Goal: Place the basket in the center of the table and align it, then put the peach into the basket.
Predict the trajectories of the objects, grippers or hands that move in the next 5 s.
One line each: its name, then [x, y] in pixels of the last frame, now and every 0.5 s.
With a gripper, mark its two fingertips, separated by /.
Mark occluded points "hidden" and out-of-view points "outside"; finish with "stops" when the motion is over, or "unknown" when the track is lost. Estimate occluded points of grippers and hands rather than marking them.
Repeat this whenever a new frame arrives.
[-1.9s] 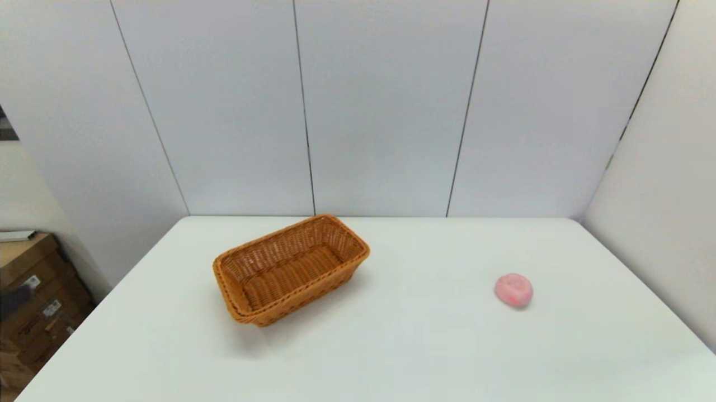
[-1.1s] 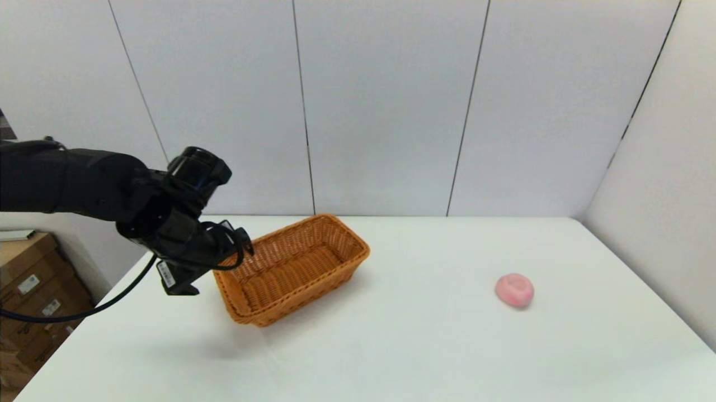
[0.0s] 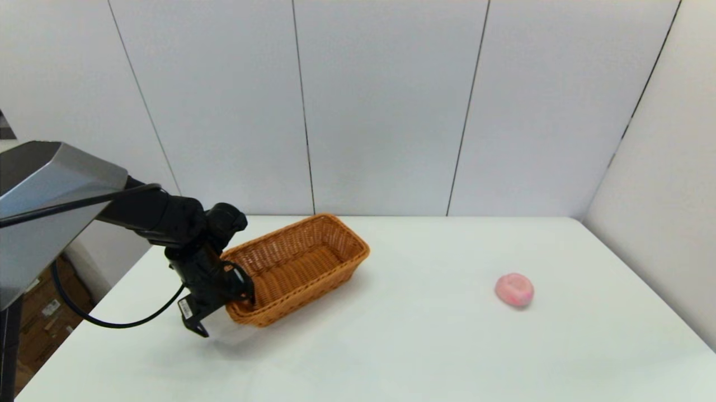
brown wicker basket: [292, 269] [291, 270] [298, 261] [314, 244] [358, 316] [376, 340] [385, 355] stops
robot's left gripper: [206, 335]/[250, 306] [231, 318]/[237, 314] [244, 304]/[249, 299] [256, 288]/[261, 282] [272, 344]/[279, 341] [293, 365]/[300, 363] [281, 369]/[312, 363] [215, 316]/[259, 299] [113, 300]/[173, 279] [31, 347]/[112, 321] outside/[54, 400]

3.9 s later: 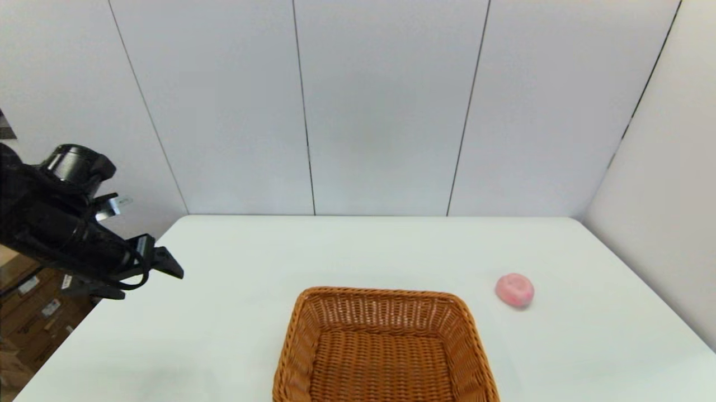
robot's left gripper: [123, 299]/[180, 278] [42, 337]/[121, 311] outside/[59, 394] outside outside outside outside outside outside outside outside
robot's right gripper: outside outside outside outside outside outside outside outside outside [708, 293]/[681, 247] [553, 266]/[621, 283]

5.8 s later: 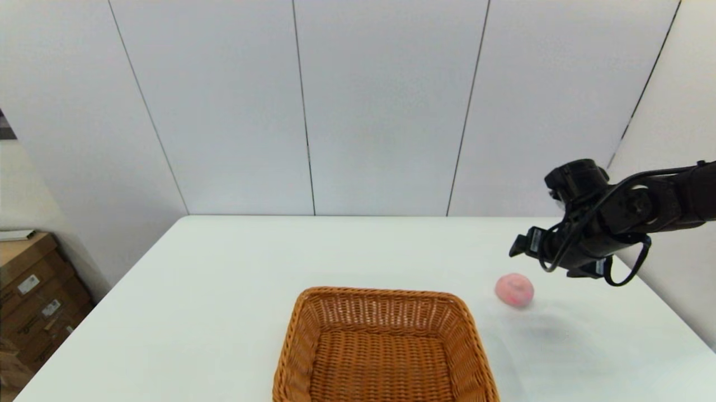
pink peach: [514, 290] [514, 290] [513, 290] [517, 285] [516, 274] [476, 283] [427, 311] [413, 338] [406, 357] stops
robot's right gripper: [516, 255]/[570, 274] [497, 274]/[547, 290] [497, 284]/[526, 293] [515, 283]/[517, 284] [529, 264]/[532, 265] [474, 276]/[477, 277] [400, 305]/[403, 305] [373, 326]/[403, 323] [409, 279]/[454, 287] [528, 230]/[576, 251] [600, 228]/[654, 263]

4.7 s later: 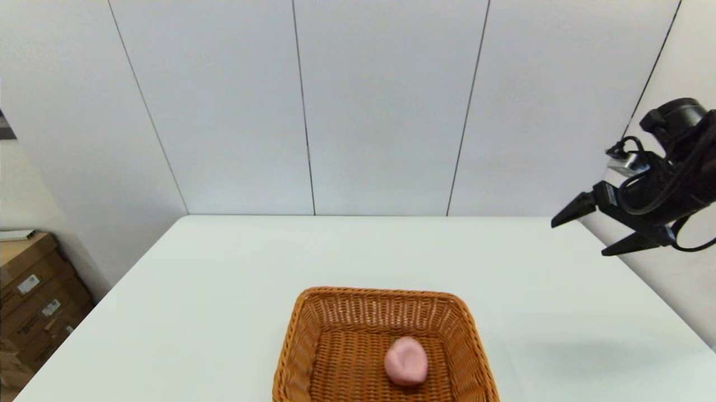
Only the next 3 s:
robot's right gripper: [556, 227]/[605, 253] [629, 247]/[683, 285] outside outside outside outside outside

